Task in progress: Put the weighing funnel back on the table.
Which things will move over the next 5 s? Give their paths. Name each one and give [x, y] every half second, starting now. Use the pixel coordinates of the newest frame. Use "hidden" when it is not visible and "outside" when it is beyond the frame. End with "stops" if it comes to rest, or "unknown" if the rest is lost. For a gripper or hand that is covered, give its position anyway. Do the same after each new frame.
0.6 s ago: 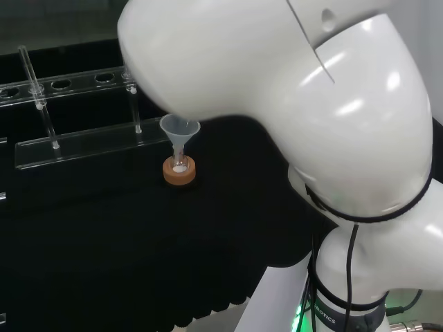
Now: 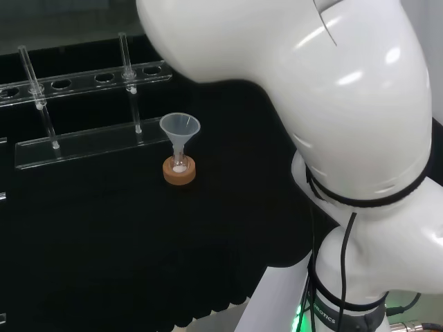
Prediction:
white paper sheet: [273, 304] [272, 305] [272, 305] [272, 305] [271, 305] [271, 305] [271, 305] [267, 303] [259, 300] [251, 297] [248, 296]
robot's hand: [240, 46] [250, 43] [257, 49] [249, 72] [240, 92] [238, 106] [238, 111] [236, 115] [234, 118] [232, 117] [221, 105]

